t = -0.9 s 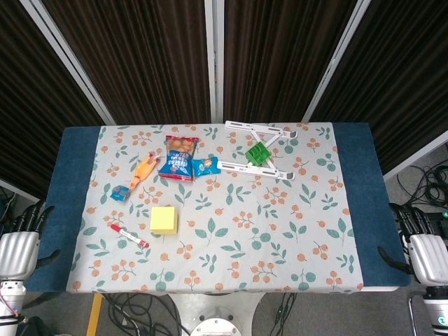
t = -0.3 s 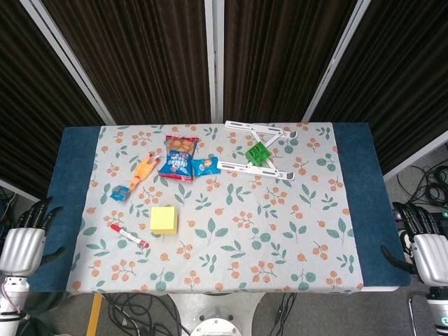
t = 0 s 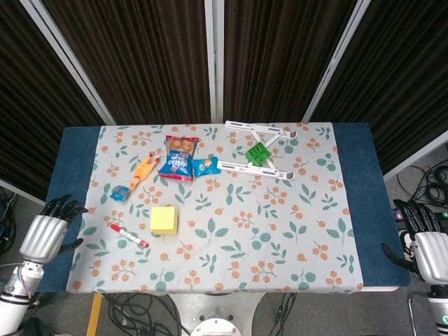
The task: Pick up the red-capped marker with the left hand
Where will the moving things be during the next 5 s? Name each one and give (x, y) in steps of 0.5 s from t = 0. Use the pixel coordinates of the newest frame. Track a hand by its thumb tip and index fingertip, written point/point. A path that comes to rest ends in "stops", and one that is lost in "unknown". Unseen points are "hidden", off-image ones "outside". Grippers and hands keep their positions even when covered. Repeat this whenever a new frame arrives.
red-capped white marker: (130, 236) (130, 236) (130, 236) (130, 236) (130, 236) (130, 236) (122, 234) (124, 228) (132, 223) (145, 221) (162, 217)
yellow cube: (164, 220) (164, 220) (164, 220) (164, 220) (164, 220) (164, 220) (164, 220) (164, 220) (166, 220) (178, 219) (195, 216)
left robot hand: (83, 239)/(87, 211) (110, 246)/(123, 223) (122, 241)/(132, 225) (124, 239)/(131, 227) (124, 239)/(130, 228) (123, 239)/(128, 229) (116, 238)/(117, 229) (115, 231)/(116, 223) (127, 226)/(129, 218) (140, 224)/(144, 215) (158, 220)/(160, 211)

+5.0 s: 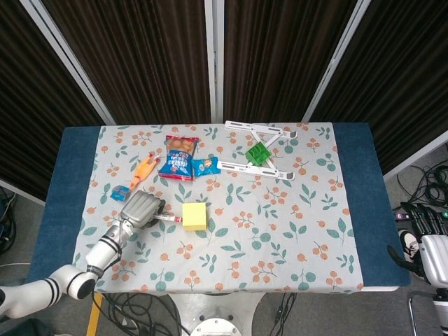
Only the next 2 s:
red-capped white marker: (162, 217) (183, 213) (202, 212) (216, 210) (189, 204)
yellow cube: (195, 216) (214, 214) (233, 212) (246, 210) (246, 210)
left robot hand: (158, 220)/(160, 211) (176, 216)/(180, 208) (195, 213)/(199, 206) (209, 211)/(212, 204) (181, 206)/(184, 198)

